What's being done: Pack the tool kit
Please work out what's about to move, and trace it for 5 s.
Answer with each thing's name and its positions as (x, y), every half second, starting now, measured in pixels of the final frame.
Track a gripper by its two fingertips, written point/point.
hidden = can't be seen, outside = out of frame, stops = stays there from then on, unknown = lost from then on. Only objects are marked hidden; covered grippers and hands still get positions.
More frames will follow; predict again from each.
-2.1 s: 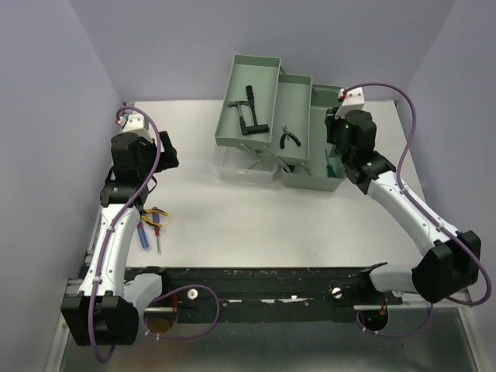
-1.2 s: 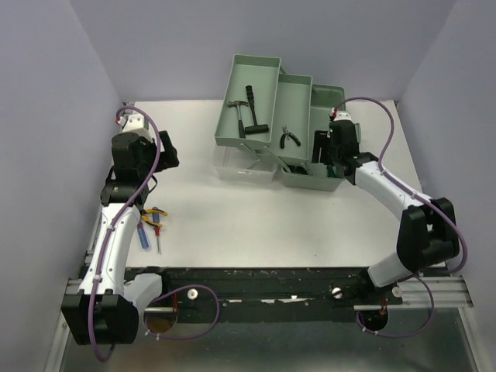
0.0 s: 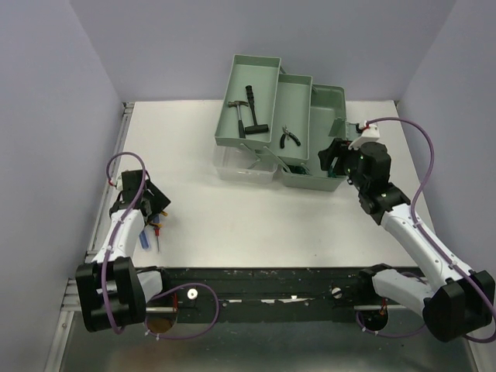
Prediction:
yellow-handled pliers: (151, 216) hidden hidden hidden hidden hidden hidden (291, 134) stops
blue and red screwdriver: (157, 229) (167, 229) (181, 223) (191, 216) (193, 215) hidden hidden (193, 215) stops
robot's left gripper: (151, 217)/(166, 203) (158, 212)/(162, 207) (157, 194)/(157, 194) (228, 123)/(228, 123) (306, 119)/(306, 119) (308, 138)/(308, 138) (295, 136)/(309, 137) (311, 116)/(332, 129) (179, 146)/(203, 146) (145, 182)/(168, 175) (143, 181)/(167, 174)
robot's right gripper: (322, 152)/(340, 153) (322, 152)/(341, 153) (322, 150)/(341, 152) (328, 152)/(348, 154) (346, 157)/(367, 160) (353, 158)/(373, 163) (353, 159)/(373, 163) (349, 160)/(369, 163) (263, 175)/(278, 166) (192, 217)/(202, 205) (202, 231)/(207, 223)

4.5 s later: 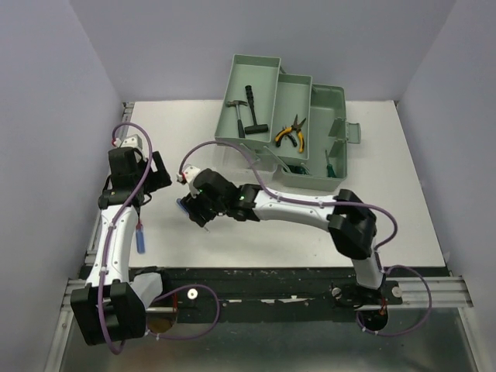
blue and red screwdriver: (193, 215) (190, 214) (200, 201) (258, 139) (333, 112) (322, 149) (319, 164) stops
blue and red screwdriver: (139, 229) (139, 229) (139, 229) (139, 229) (139, 229) (139, 229) (139, 229) (139, 229) (141, 228) (151, 219) (163, 192)
robot's left gripper: (145, 182)/(168, 175) (143, 181)/(167, 174) (139, 181)/(164, 173) (126, 179)/(152, 169) (128, 179)/(154, 170) (133, 180)/(158, 171) (138, 185)/(162, 177) (126, 209)/(148, 195) (131, 213)/(147, 203) (145, 209)/(145, 209) (156, 178)/(156, 178)
robot's right gripper: (192, 217)/(202, 205) (202, 231)/(208, 223) (208, 223)/(208, 223) (240, 178)/(240, 178) (336, 135)/(336, 135) (325, 167)/(325, 167) (319, 161)/(333, 162) (322, 144)/(336, 144) (328, 142)/(343, 143) (335, 146)/(351, 147) (336, 153)/(352, 152)

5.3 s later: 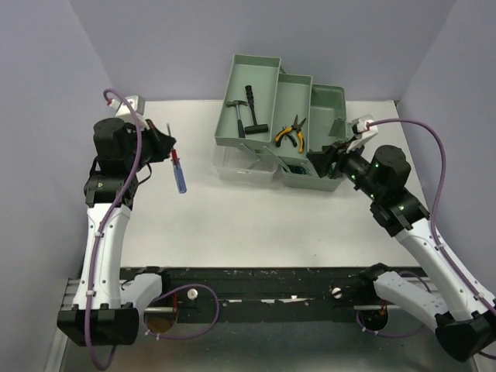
green cantilever toolbox with clear lid: (281, 128) (281, 128) (281, 128) (281, 128) (281, 128) (281, 128) (281, 128) (281, 128) (277, 127) (259, 129) (248, 129)
yellow-handled pliers: (291, 134) (291, 134) (291, 134) (291, 134) (291, 134) (291, 134) (291, 134) (291, 134) (288, 133) (271, 136) (267, 134)
blue and red screwdriver: hidden hidden (317, 164) (317, 164) (317, 164) hidden (308, 168) (308, 168) (304, 168) (289, 170) (277, 171)
blue and red screwdriver: (177, 162) (246, 167) (264, 163) (332, 138) (331, 144) (323, 160) (320, 163) (320, 163) (316, 163) (299, 164) (285, 166)
small black and green tool: (297, 169) hidden hidden (297, 169) (297, 169) (297, 169) (297, 169) (297, 169) (292, 169) (277, 172) (264, 173)
robot's left gripper: (174, 139)/(174, 139) (252, 143)/(252, 143) (271, 141)/(271, 141) (231, 122)/(254, 129) (204, 131)/(229, 134) (203, 139)/(227, 143) (206, 136)/(229, 139) (211, 121)/(228, 123) (220, 126)/(220, 126) (204, 134)/(204, 134) (204, 131)/(204, 131)
robot's right gripper: (308, 153)/(322, 147) (259, 167)/(270, 157) (254, 166)/(256, 165) (324, 135)/(330, 135) (329, 141)/(334, 140) (322, 147)/(339, 146) (339, 153)/(357, 154) (341, 163)/(348, 163) (339, 163)/(339, 163) (319, 163)/(319, 163) (303, 164)/(304, 164)

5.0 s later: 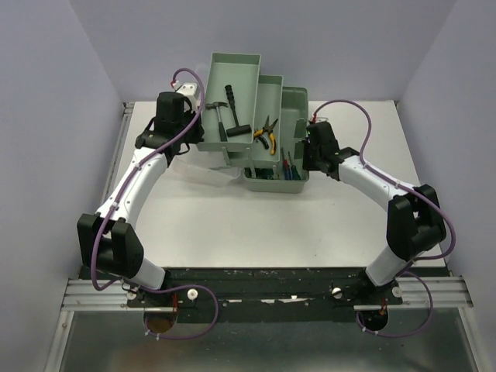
green cantilever toolbox with clear lid: (248, 129) (254, 126) (253, 126) (254, 126) (257, 126) (260, 126) (261, 126) (261, 126) (260, 126) (258, 128) (257, 129)
yellow-handled pliers: (267, 134) (270, 138) (274, 141) (277, 142) (281, 141) (284, 142) (288, 142) (288, 141) (286, 139) (282, 137) (279, 135)
blue and red screwdriver: (277, 171) (271, 174) (273, 177) (276, 177) (277, 177) (281, 178) (284, 178) (286, 178) (287, 177) (290, 175) (291, 173)
blue and red screwdriver: (285, 166) (280, 170) (281, 173) (284, 174) (286, 174) (290, 174) (293, 174) (296, 173) (298, 172) (300, 170) (301, 168)
small black and green tool: (264, 173) (258, 175) (259, 177) (263, 177) (266, 177) (269, 178) (274, 178) (277, 178) (278, 177) (281, 175) (283, 174)
robot's left gripper: (204, 131)/(204, 131) (217, 133)/(217, 133) (222, 134)/(222, 134) (226, 135)/(226, 135) (231, 135)/(231, 135) (234, 136)/(234, 136) (236, 134)/(244, 138) (238, 129)/(256, 138) (241, 124)/(263, 136) (245, 113)/(269, 126) (195, 115)/(222, 118)
robot's right gripper: (302, 164)/(304, 164) (285, 172)/(295, 173) (281, 175)/(294, 178) (288, 166)/(305, 170) (297, 159)/(314, 164) (290, 160)/(305, 163) (299, 158)/(299, 158) (302, 157)/(302, 157) (302, 156)/(302, 156) (298, 154)/(298, 154) (298, 151)/(298, 151)

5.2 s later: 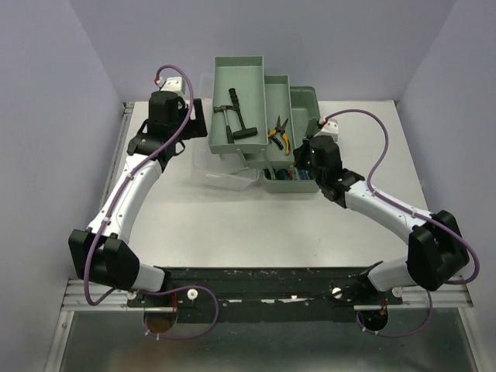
green cantilever toolbox with clear lid: (257, 129) (257, 129) (261, 129) (272, 128) (284, 131) (294, 136) (305, 144) (314, 153) (321, 161) (325, 167) (311, 163)
yellow-handled pliers: (279, 135) (279, 135) (284, 136) (294, 141) (301, 149) (305, 157) hidden hidden hidden hidden hidden
blue and red screwdriver: (291, 173) (291, 173) (291, 174) (292, 178) (292, 184) (291, 189) hidden hidden hidden hidden hidden
blue and red screwdriver: (301, 167) (301, 167) (302, 168) (304, 173) (303, 181) (302, 191) (303, 197) hidden hidden hidden hidden
small black and green tool: (283, 174) (283, 174) (283, 175) (283, 178) (281, 182) (277, 186) hidden hidden hidden hidden hidden
robot's left gripper: (177, 125)/(204, 123) (191, 144)/(199, 143) (199, 140)/(199, 140) (212, 120)/(212, 120) (235, 105)/(235, 105) (266, 109)/(266, 109) (299, 128)/(299, 129) (320, 147)/(322, 157) (343, 169)/(351, 188) (342, 170)/(356, 199) (269, 140)/(292, 155)
robot's right gripper: (298, 151)/(298, 151) (298, 151)/(298, 151) (297, 153)/(305, 154) (326, 148)/(346, 152) (339, 167)/(359, 176) (337, 183)/(353, 194) (340, 178)/(357, 189) (356, 175)/(375, 187) (383, 175)/(404, 189) (377, 171)/(403, 183) (336, 171)/(356, 179)

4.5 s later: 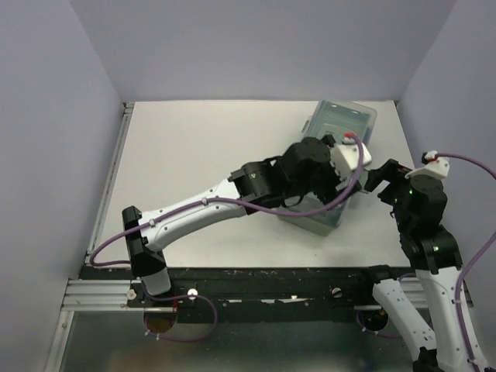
green cantilever toolbox with clear lid: (325, 167) (309, 163) (293, 160) (289, 159) stops
robot's left gripper: (333, 163)/(350, 191) (266, 139)/(289, 154) (236, 128)/(260, 139) (249, 128)/(270, 137) (258, 140)/(271, 144) (257, 139)/(270, 143) stops
robot's right gripper: (372, 171)/(398, 182) (335, 171)/(353, 179) (291, 173)/(309, 176) (341, 166)/(356, 175) (334, 188)/(343, 197) (332, 181)/(337, 185) (331, 177)/(333, 179) (332, 176)/(334, 177) (330, 170)/(331, 171) stops

